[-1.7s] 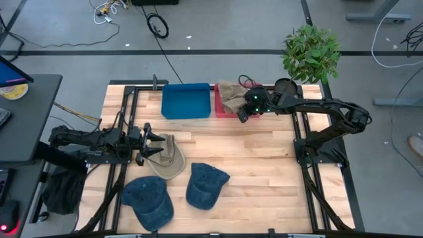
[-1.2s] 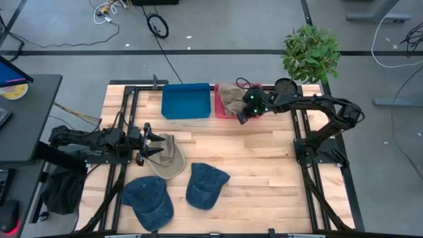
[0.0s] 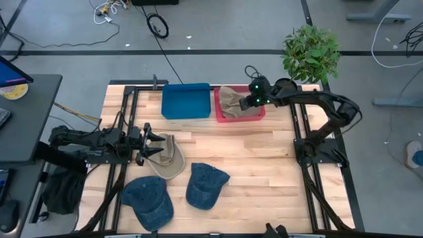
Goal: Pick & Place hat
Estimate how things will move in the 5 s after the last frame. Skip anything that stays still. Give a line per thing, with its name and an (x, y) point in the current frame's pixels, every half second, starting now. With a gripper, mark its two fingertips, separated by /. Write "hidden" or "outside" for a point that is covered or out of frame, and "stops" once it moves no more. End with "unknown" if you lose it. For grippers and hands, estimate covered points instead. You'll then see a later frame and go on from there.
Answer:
robot's left gripper: (165, 140)/(164, 150) (165, 140)/(164, 149) (165, 140)/(164, 150) (165, 140)/(164, 150) (164, 137)/(163, 146) (151, 125)/(144, 131) (134, 104)/(126, 108) (144, 102)/(136, 103) (161, 103)/(154, 104) (176, 130)/(175, 138) (159, 159)/(158, 170)
robot's right gripper: (244, 103)/(244, 103) (243, 102)/(243, 102) (242, 93)/(242, 93) (238, 97)/(238, 97) (242, 100)/(242, 100) (253, 113)/(253, 113) (263, 116)/(263, 115) (268, 123)/(268, 123) (278, 123)/(278, 122) stops

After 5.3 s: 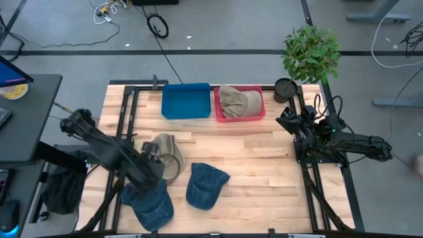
beige baseball cap: (165, 156) (165, 156) (165, 156) (166, 155) (179, 146) (195, 119) (210, 92) (228, 63) (250, 58) (256, 59) (259, 65)
robot's left gripper: (155, 168)/(152, 179) (155, 168)/(151, 177) (156, 165)/(152, 173) (159, 165)/(157, 168) (170, 157)/(170, 158) (186, 125)/(186, 125) (197, 98)/(197, 98) (216, 72)/(216, 72) (234, 68)/(234, 68) (239, 70)/(239, 70) (242, 76)/(242, 76)
robot's right gripper: (276, 119)/(276, 119) (275, 120)/(275, 120) (275, 118)/(275, 118) (275, 116)/(275, 116) (276, 115)/(276, 115) (286, 105)/(286, 105) (292, 102)/(291, 102) (295, 100)/(288, 99) (298, 90)/(286, 88) (292, 80)/(281, 77) (283, 74)/(270, 70)

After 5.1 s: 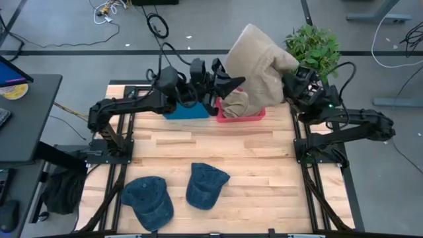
beige baseball cap: (260, 67) (258, 71) (256, 75) (251, 82) (247, 89) (242, 95) (240, 98) (236, 97) (232, 96) (235, 98) (236, 100)
robot's left gripper: (244, 77)/(244, 77) (244, 72)/(244, 73) (244, 71)/(244, 75) (217, 68)/(218, 79) (187, 89)/(184, 104) (178, 101)/(176, 113) (178, 101)/(176, 114) (179, 94)/(177, 107) (179, 87)/(178, 99) (179, 86)/(179, 98) (179, 84)/(179, 96)
robot's right gripper: (285, 72)/(271, 67) (278, 74)/(271, 71) (273, 73)/(273, 73) (272, 71)/(272, 71) (247, 80)/(247, 80) (237, 84)/(237, 84) (232, 87)/(232, 87) (228, 93)/(228, 93) (226, 92)/(226, 92) (236, 97)/(236, 97) (238, 99)/(239, 99)

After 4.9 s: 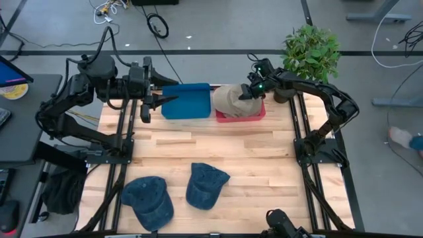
robot's left gripper: (179, 84)/(179, 96) (179, 84)/(179, 96) (179, 84)/(179, 96) (179, 83)/(179, 96) (179, 83)/(179, 95) (178, 80)/(179, 93) (178, 80)/(179, 92) (178, 80)/(179, 92) (178, 81)/(179, 93) (175, 108)/(171, 120) (170, 122)/(166, 135)
robot's right gripper: (239, 99)/(239, 99) (244, 93)/(249, 95) (249, 90)/(255, 90) (234, 87)/(234, 87) (236, 100)/(236, 100) (238, 102)/(238, 102) (233, 93)/(233, 93) (228, 99)/(228, 99) (227, 91)/(227, 91) (222, 92)/(222, 92) (216, 125)/(217, 123)

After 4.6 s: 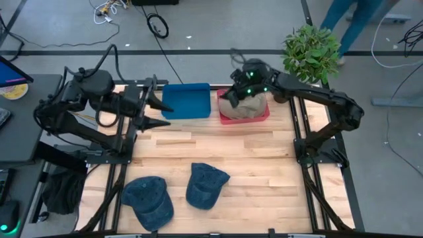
blue baseball cap: (206, 185) (206, 185) (206, 185) (204, 186) (202, 189) (200, 191) (198, 180) (196, 161) (193, 142) (188, 111) (198, 88)
robot's left gripper: (174, 111)/(170, 124) (170, 124)/(166, 136) (171, 123)/(168, 136) (187, 138)/(184, 151) (186, 146)/(182, 160) (182, 154)/(178, 168) (182, 154)/(178, 168) (178, 162)/(173, 176) (154, 157)/(146, 173) (153, 145)/(147, 161) (152, 141)/(145, 158)
robot's right gripper: (220, 98)/(220, 97) (217, 129)/(218, 128) (224, 153)/(227, 148) (221, 168)/(225, 162) (213, 180)/(217, 175) (213, 182)/(214, 181) (208, 174)/(208, 173) (198, 160)/(198, 160) (189, 132)/(189, 132) (186, 96)/(186, 96) (195, 76)/(195, 76)

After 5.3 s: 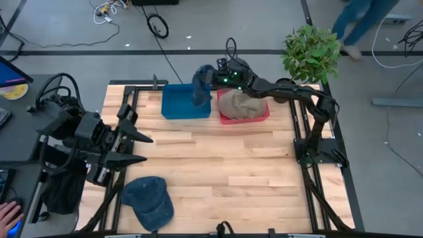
blue baseball cap: (202, 85) (193, 91) (184, 96) (182, 99) (185, 100) stops
robot's left gripper: (152, 141)/(146, 158) (154, 136)/(148, 152) (153, 136)/(148, 153) (146, 139)/(139, 156) (145, 140)/(138, 158) (145, 140)/(138, 158) (145, 140)/(138, 158) (146, 141)/(139, 159) (146, 139)/(140, 156) (155, 148)/(151, 162) (165, 165)/(160, 180)
robot's right gripper: (197, 76)/(197, 76) (190, 80)/(190, 80) (176, 85)/(176, 85) (181, 97)/(181, 97) (193, 99)/(193, 99) (190, 97)/(193, 97) (193, 98)/(198, 97) (200, 94)/(202, 93) (191, 93)/(192, 93) (195, 87)/(195, 87) (210, 93)/(210, 93)

